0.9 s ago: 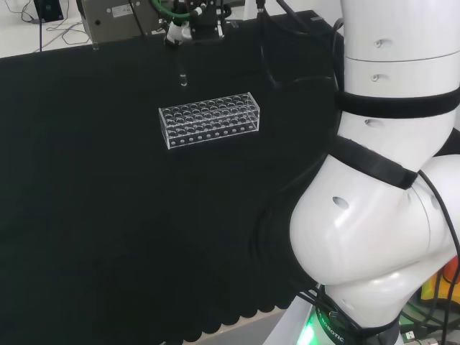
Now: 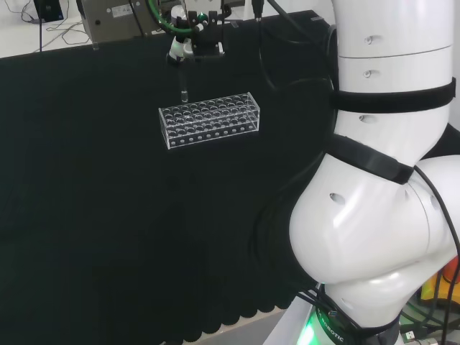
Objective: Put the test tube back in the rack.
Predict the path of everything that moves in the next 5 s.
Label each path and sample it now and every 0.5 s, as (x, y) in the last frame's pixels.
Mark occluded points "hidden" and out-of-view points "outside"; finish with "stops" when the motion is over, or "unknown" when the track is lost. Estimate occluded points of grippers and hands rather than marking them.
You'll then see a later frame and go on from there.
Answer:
clear test tube: (183, 80) (183, 83) (183, 87) (184, 89) (185, 93) (185, 96) (185, 100) stops
robot's hand: (186, 62) (186, 67) (186, 69) (190, 73) (189, 77) (189, 81) (190, 89) (190, 96) (189, 99) (187, 96) (186, 84)

